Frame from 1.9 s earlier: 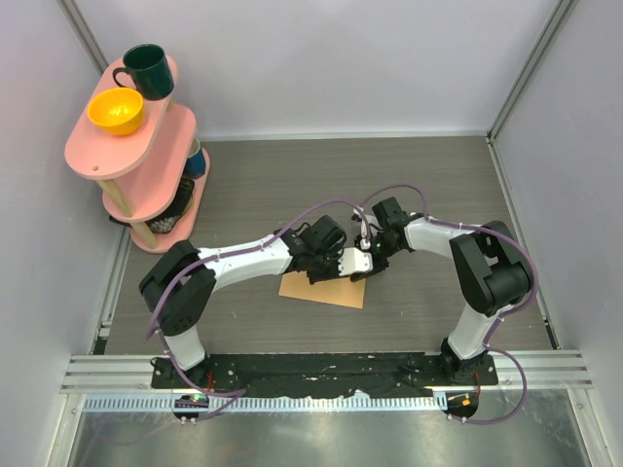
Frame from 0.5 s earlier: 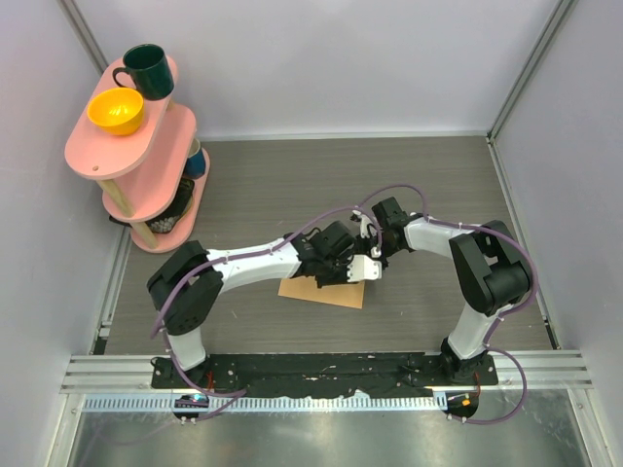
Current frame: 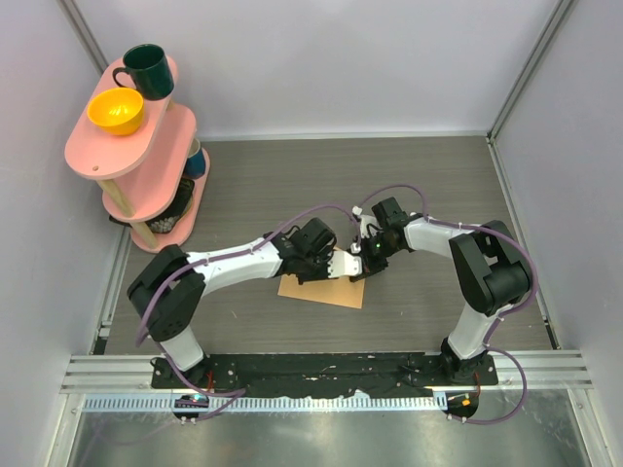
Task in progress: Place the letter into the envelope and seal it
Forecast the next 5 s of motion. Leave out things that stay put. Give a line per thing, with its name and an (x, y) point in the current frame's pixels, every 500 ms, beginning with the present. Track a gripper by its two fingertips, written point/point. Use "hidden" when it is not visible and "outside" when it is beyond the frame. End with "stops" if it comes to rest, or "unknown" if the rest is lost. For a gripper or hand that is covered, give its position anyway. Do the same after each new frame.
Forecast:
robot's left gripper: (316, 271)/(316, 278) (333, 272)/(332, 279) (316, 268)/(316, 275) (335, 272)/(335, 279) (319, 269)/(319, 276) (327, 276)/(326, 283) (326, 270)/(325, 277) (323, 273)/(323, 280) (315, 253)/(318, 258) (312, 254)/(315, 255) (320, 253)/(323, 253)
robot's right gripper: (352, 280)/(352, 280) (352, 280)/(352, 280) (352, 280)/(352, 280) (352, 280)/(352, 280) (352, 280)/(352, 280) (352, 280)/(352, 280) (352, 280)/(352, 280) (352, 280)/(352, 280) (352, 281)/(352, 281) (348, 270)/(359, 258) (329, 279)/(333, 256)

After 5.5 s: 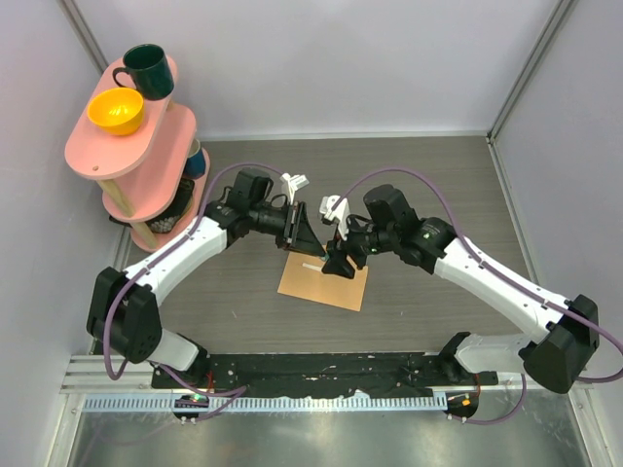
tan paper envelope: (323, 277) (323, 277) (323, 277) (323, 277) (323, 277) (323, 277) (323, 277) (323, 278) (327, 276) (336, 271) (339, 273)
green and white glue stick: (322, 257) (320, 254) (315, 245) (312, 217) (309, 220) hidden (296, 282) (295, 287) (299, 285) (308, 281) (311, 280)
white letter: (325, 270) (325, 270) (325, 270) (325, 270) (325, 270) (325, 270) (325, 270) (325, 272) (328, 270) (338, 264) (341, 266)
robot's left gripper: (322, 253)/(325, 253) (324, 252)/(327, 251) (313, 238)/(319, 235) (299, 213)/(310, 205) (313, 218)/(317, 215) (307, 240)/(311, 237) (299, 279)/(303, 276) (300, 277)/(304, 274) (301, 280)/(305, 276) (315, 270)/(319, 266) (315, 275)/(319, 272)
robot's right gripper: (323, 270)/(328, 251) (322, 263)/(325, 254) (321, 257)/(324, 251) (310, 233)/(314, 230) (301, 237)/(305, 235) (322, 228)/(335, 222) (336, 248)/(348, 238) (332, 255)/(340, 247) (336, 262)/(336, 262) (349, 252)/(349, 252) (354, 252)/(354, 252)

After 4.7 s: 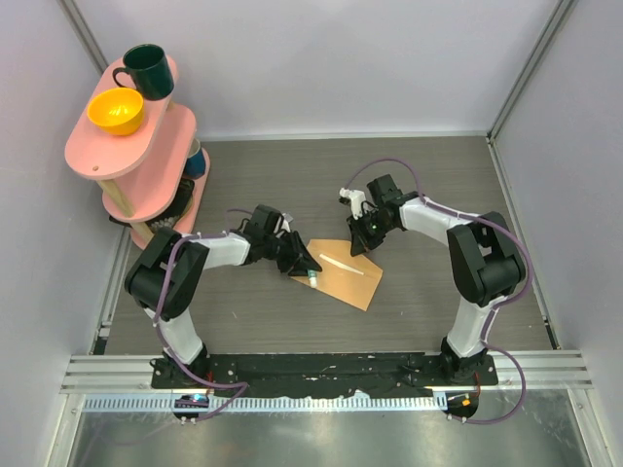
tan paper envelope: (339, 271) (339, 273) (336, 279) (331, 282) stops
green and white glue stick: (312, 277) (310, 282) (310, 281) (312, 278) (330, 281) (329, 283) (331, 283) (339, 282) (331, 283) stops
robot's left gripper: (316, 272)/(320, 269) (314, 278)/(318, 275) (314, 278)/(318, 274) (317, 274)/(321, 271) (336, 274)/(339, 271) (333, 278)/(337, 275) (332, 278)/(335, 275) (340, 277)/(344, 275) (337, 276)/(340, 274) (332, 280)/(336, 277) (340, 282)/(344, 280)
robot's right gripper: (353, 254)/(353, 254) (351, 259)/(354, 257) (341, 275)/(349, 270) (344, 277)/(344, 277) (344, 277)/(344, 277) (344, 277)/(344, 277) (350, 283)/(351, 283) (353, 288)/(353, 288) stops

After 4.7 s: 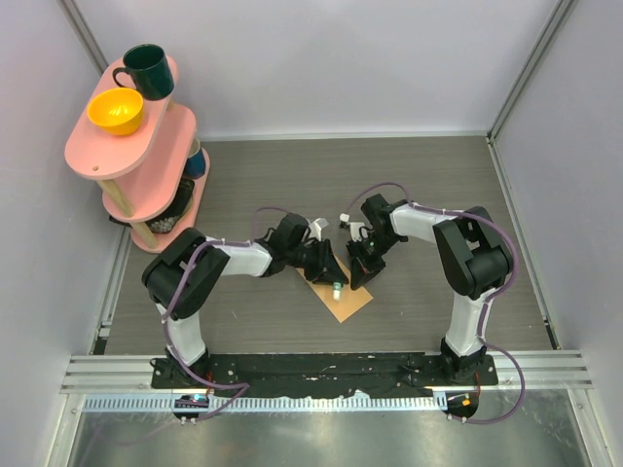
green and white glue stick: (337, 289) (329, 286) (327, 280) (329, 275) (324, 277) (329, 279) (316, 279) (329, 278) (330, 281) (327, 282) (324, 281)
robot's left gripper: (343, 282)/(347, 280) (336, 280)/(340, 278) (329, 277)/(333, 275) (337, 273)/(341, 271) (320, 269)/(324, 267) (340, 275)/(344, 273) (319, 274)/(323, 271) (333, 269)/(338, 267) (340, 280)/(344, 278) (324, 273)/(328, 271) (334, 282)/(338, 280)
robot's right gripper: (354, 288)/(354, 288) (354, 288)/(354, 288) (354, 288)/(354, 288) (354, 288)/(354, 288) (353, 289)/(353, 289) (353, 290)/(353, 290) (353, 290)/(353, 290) (356, 291)/(356, 291) (362, 301)/(362, 301) stops

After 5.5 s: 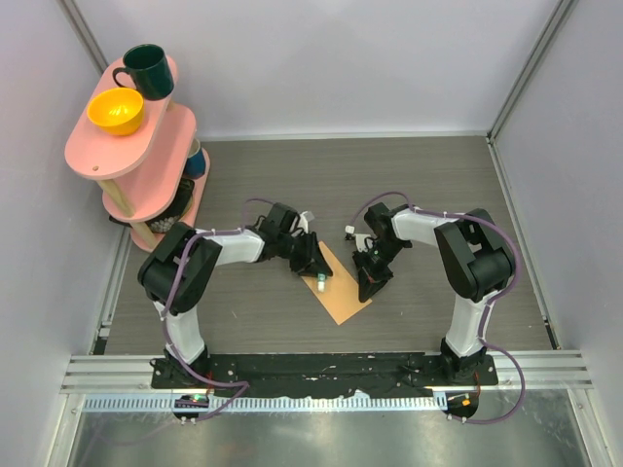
green and white glue stick: (321, 280) (325, 280) (334, 279) (330, 278) (322, 274) (315, 279) (330, 285) (317, 281) (301, 246) (279, 215) (279, 201)
robot's left gripper: (327, 276)/(332, 274) (334, 279)/(339, 277) (339, 273)/(343, 271) (327, 268)/(331, 266) (343, 273)/(347, 272) (321, 275)/(325, 273) (335, 278)/(339, 276) (323, 277)/(327, 274) (311, 238)/(315, 237) (279, 195)/(285, 197) (279, 186)/(285, 186)
robot's right gripper: (362, 300)/(362, 300) (362, 300)/(362, 300) (362, 300)/(362, 300) (361, 299)/(361, 299) (361, 297)/(361, 297) (361, 297)/(361, 297) (361, 297)/(361, 297) (360, 297)/(360, 297) (340, 254)/(350, 248) (352, 210)/(376, 189) (339, 199)/(362, 182)

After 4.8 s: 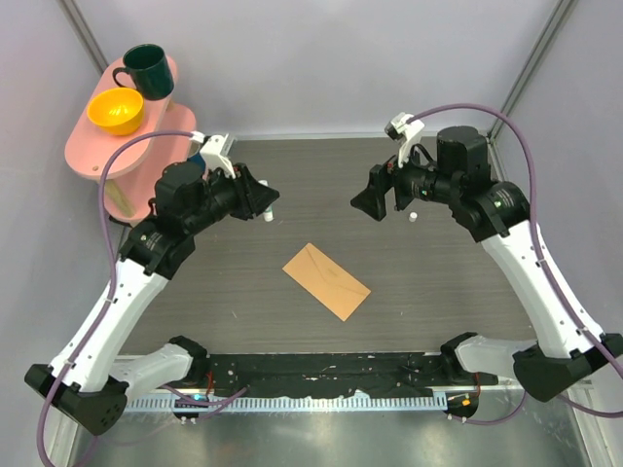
green and white glue stick: (266, 201) (292, 203) (304, 213) (306, 214) hidden hidden (326, 231) (327, 276) (324, 283) (322, 290) (319, 294)
robot's left gripper: (271, 190)/(277, 191) (297, 194)/(302, 193) (305, 201)/(309, 199) (304, 203)/(308, 200) (302, 205)/(306, 201) (274, 210)/(292, 197) (266, 215)/(286, 224) (285, 250)/(283, 285) (299, 263)/(294, 290) (309, 286)/(302, 304) (309, 284)/(304, 297)
robot's right gripper: (353, 201)/(376, 180) (315, 208)/(340, 189) (304, 220)/(321, 205) (300, 220)/(312, 210) (297, 223)/(305, 216) (307, 219)/(311, 216) (331, 244)/(333, 240) (333, 283)/(333, 279) (330, 295)/(330, 290) (330, 299)/(329, 294) (329, 302)/(328, 297)

